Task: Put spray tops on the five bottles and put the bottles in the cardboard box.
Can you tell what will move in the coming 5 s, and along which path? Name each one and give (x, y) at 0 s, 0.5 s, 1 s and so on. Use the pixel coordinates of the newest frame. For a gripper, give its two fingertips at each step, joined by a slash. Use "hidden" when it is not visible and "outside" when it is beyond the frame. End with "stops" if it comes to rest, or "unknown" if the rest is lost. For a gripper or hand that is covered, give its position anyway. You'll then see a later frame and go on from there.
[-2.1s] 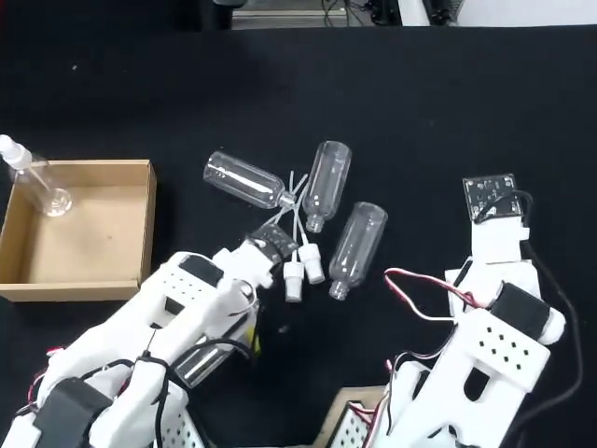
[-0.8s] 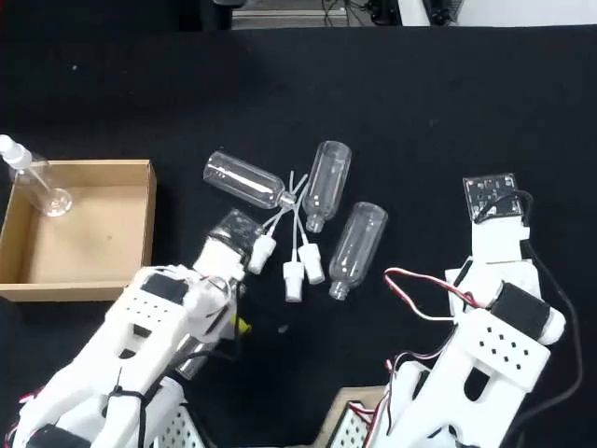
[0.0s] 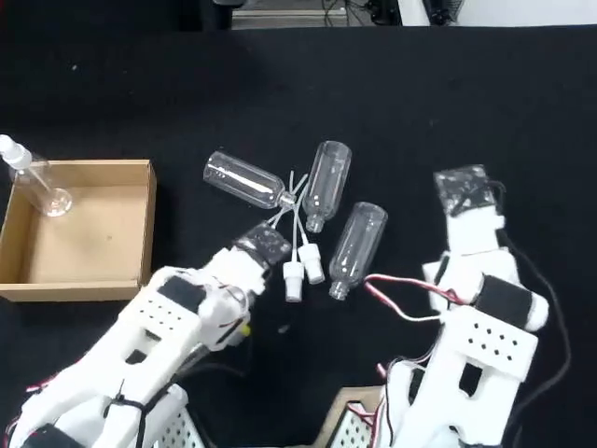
white spray top: (307, 243) (307, 243) (307, 243) hidden hidden hidden (303, 241) (366, 206) (489, 226) (512, 235) (507, 237)
clear plastic bottle: (358, 248) (358, 248) (358, 248) hidden hidden hidden (401, 261) (389, 259) (385, 258) stops
clear plastic bottle: (247, 181) (247, 181) (247, 181) (247, 181) (247, 181) (247, 181) (247, 181) (232, 187) stops
left gripper: (216, 300)/(249, 333) (202, 300)/(237, 330) (192, 295)/(230, 320) stops
right gripper: (434, 275)/(459, 271) (385, 270)/(411, 260) (325, 261)/(355, 244) (307, 260)/(340, 244) (300, 263)/(335, 248) (298, 261)/(329, 249) (298, 257)/(322, 250) (364, 227)/(389, 220) (475, 234)/(497, 242) (496, 238)/(515, 252) (492, 238)/(509, 255)

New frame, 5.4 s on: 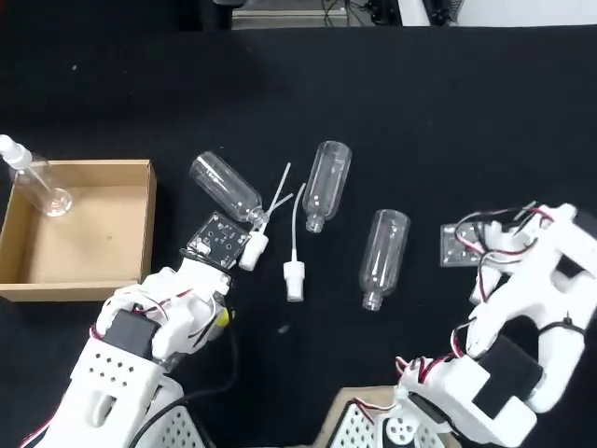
clear plastic bottle: hidden hidden hidden hidden hidden hidden hidden hidden (278, 236) (258, 214) (203, 190)
white spray top: (504, 238) (501, 244) (499, 257) (496, 282) (490, 287) (488, 286) (501, 290) (515, 294) (496, 163) (440, 93) (331, 51)
left gripper: (190, 293)/(229, 318) (190, 293)/(229, 318) (190, 293)/(229, 318) (190, 293)/(229, 318) (190, 293)/(229, 318) (196, 291)/(234, 316) (224, 278)/(260, 305) (252, 265)/(285, 294) (278, 204)/(315, 239) (262, 175)/(306, 201) (197, 152)/(244, 167)
right gripper: (489, 238)/(504, 257) (485, 242)/(498, 261) (484, 247)/(488, 269) (481, 267)/(474, 288) (474, 272)/(467, 293) (472, 271)/(469, 291) (488, 269)/(498, 278) (504, 266)/(527, 266) (489, 135)/(513, 141) (442, 53)/(470, 61) (317, 26)/(353, 26)

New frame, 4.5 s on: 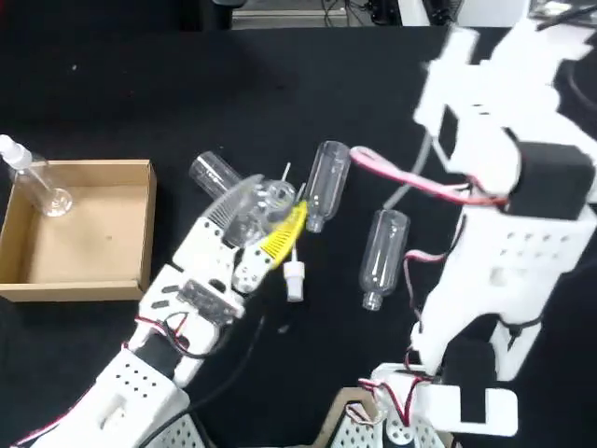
clear plastic bottle: (258, 214) (203, 190) (203, 190) (203, 190) (203, 191) (203, 191) (203, 191) (206, 196) (177, 185) (140, 169) (103, 154)
white spray top: (440, 93) (331, 51) (247, 45) (236, 49) (222, 69) (212, 120) (217, 158) (224, 168) (182, 153) (127, 135) (72, 117)
left gripper: (262, 175)/(306, 201) (197, 152)/(244, 167) (197, 152)/(244, 167) (197, 152)/(244, 167) (197, 152)/(244, 167) (196, 153)/(244, 168) (197, 152)/(244, 167) (201, 158)/(247, 175) (163, 151)/(209, 159) (114, 141)/(162, 137) (66, 131)/(114, 115)
right gripper: (442, 53)/(470, 61) (317, 26)/(353, 26) (227, 9)/(267, 5) (214, 17)/(253, 9) (199, 48)/(238, 38) (194, 101)/(234, 86) (217, 109)/(266, 83) (397, 156)/(448, 158) (425, 185)/(472, 192) (404, 207)/(447, 210) (384, 229)/(422, 228)

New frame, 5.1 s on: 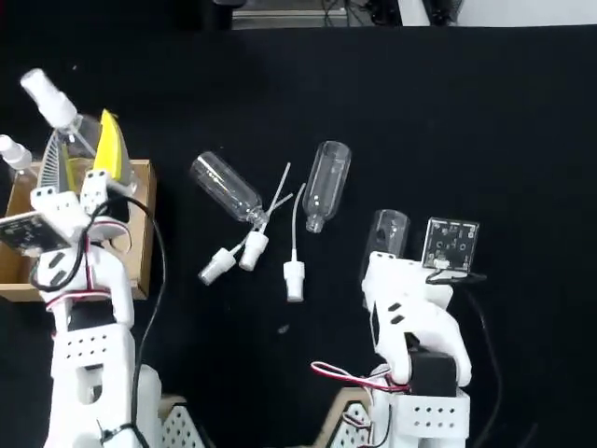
clear plastic bottle: (96, 151) (103, 163) (109, 168) (110, 170) (110, 172) (112, 175) (116, 182) (117, 182) (118, 182) (120, 185) (124, 193)
white spray top: (62, 113) (83, 124) (94, 129) (96, 132) (97, 135) (100, 138) (104, 147) (107, 147) (110, 147) (111, 151) (113, 165)
left gripper: (56, 129)/(104, 110) (73, 140)/(119, 127) (82, 143)/(127, 132) (84, 145)/(127, 133) (86, 148)/(127, 137) (89, 149)/(128, 139) (91, 157)/(131, 147) (92, 156)/(132, 147) (93, 156)/(138, 147) (94, 158)/(141, 148) (95, 163)/(151, 152)

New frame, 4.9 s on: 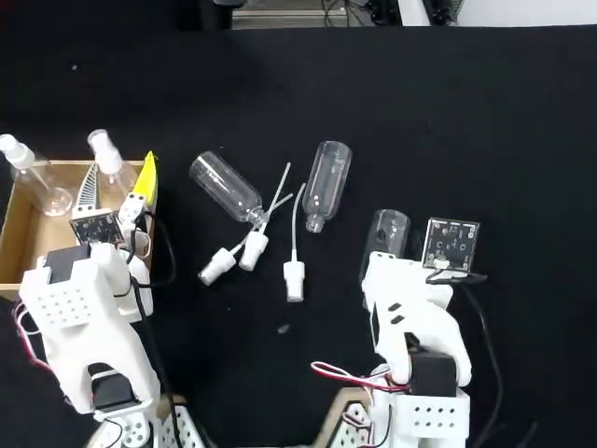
white spray top: (113, 164) (113, 167) (112, 172) (105, 174) stops
left gripper: (95, 162)/(151, 151) (95, 166)/(150, 157) (93, 173)/(150, 163) (80, 185)/(137, 172) (84, 185)/(141, 173) (86, 186)/(144, 174) (85, 186)/(142, 173) (85, 193)/(142, 183) (90, 214)/(145, 214) (84, 227)/(140, 229) (76, 227)/(132, 222)

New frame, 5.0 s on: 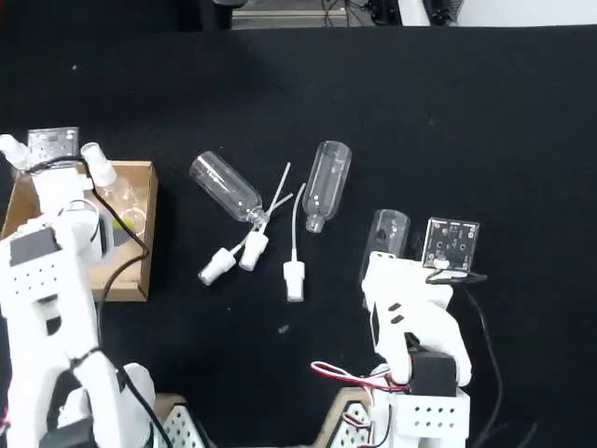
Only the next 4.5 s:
clear plastic bottle: (120, 203) (120, 203) (121, 203) (121, 203) (122, 203) (124, 202) (126, 197) (127, 190) (128, 183) (129, 181)
white spray top: (106, 175) (106, 175) (107, 175) (107, 175) (108, 175) hidden hidden hidden (113, 153) (113, 153)
left gripper: (76, 227)/(132, 222) (78, 230)/(130, 225) (86, 227)/(126, 222) (88, 229)/(124, 225) (93, 229)/(125, 226) (105, 230)/(133, 228) (111, 232)/(137, 230) (109, 227)/(136, 221) (108, 221)/(135, 213) (107, 220)/(135, 211)

